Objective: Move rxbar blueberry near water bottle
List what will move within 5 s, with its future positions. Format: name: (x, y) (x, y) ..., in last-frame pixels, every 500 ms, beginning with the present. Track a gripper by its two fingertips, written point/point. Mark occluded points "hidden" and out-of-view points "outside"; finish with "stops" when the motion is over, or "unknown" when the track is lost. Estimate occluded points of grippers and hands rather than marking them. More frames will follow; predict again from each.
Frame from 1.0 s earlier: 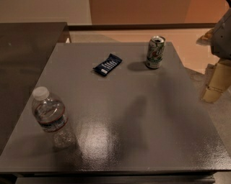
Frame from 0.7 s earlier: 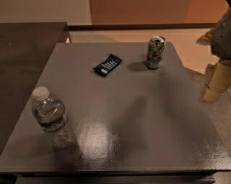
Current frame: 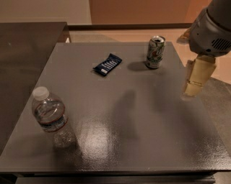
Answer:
robot gripper: (186, 98)/(178, 42) (167, 91)/(156, 38) (153, 83)/(139, 36) (142, 76)/(124, 34) (135, 72)/(112, 34) (128, 71)/(102, 35) (124, 70)/(97, 39) (126, 71)/(97, 44) (127, 72)/(97, 48) (123, 71)/(102, 54) (118, 70)/(108, 61)

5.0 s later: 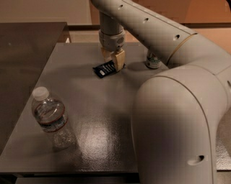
dark blue snack bar: (109, 68) (106, 66) (110, 64) (115, 67) (116, 80) (117, 91) (117, 97) (108, 102) (100, 106) (95, 111) (91, 115)
robot gripper: (118, 70)/(108, 61) (115, 67)/(109, 59) (120, 66)/(114, 56) (126, 69)/(120, 59) (128, 82)/(122, 71) (129, 94)/(123, 82) (129, 100)/(122, 88) (121, 104)/(114, 91) (113, 107)/(106, 95) (108, 112)/(101, 100) (105, 116)/(98, 103)

